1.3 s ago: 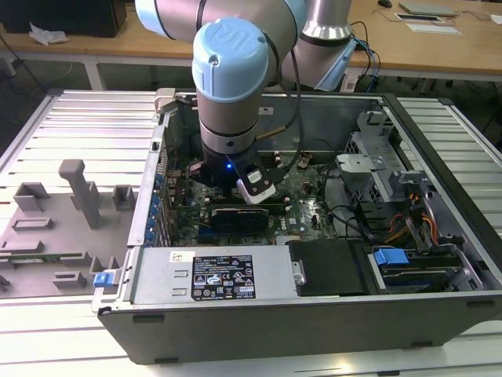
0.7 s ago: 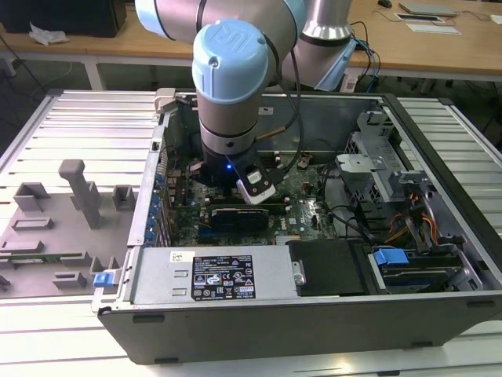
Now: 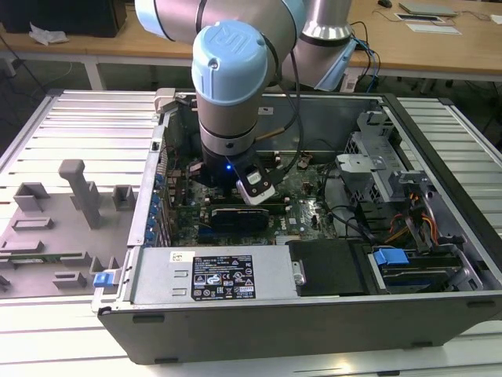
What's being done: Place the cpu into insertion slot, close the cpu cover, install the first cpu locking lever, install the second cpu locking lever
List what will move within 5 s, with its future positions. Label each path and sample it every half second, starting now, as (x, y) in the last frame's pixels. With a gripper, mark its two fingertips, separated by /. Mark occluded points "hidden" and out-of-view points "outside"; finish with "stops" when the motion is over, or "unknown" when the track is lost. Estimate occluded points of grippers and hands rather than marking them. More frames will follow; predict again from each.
gripper: (228, 192)/(227, 192) (228, 191)/(227, 191) (228, 191)/(227, 191) (227, 193)/(227, 193) (228, 194)/(227, 194) (228, 190)/(227, 190) (228, 185)/(228, 185) (237, 185)/(237, 185) (245, 186)/(245, 186) (247, 184)/(247, 184) (251, 184)/(250, 184)

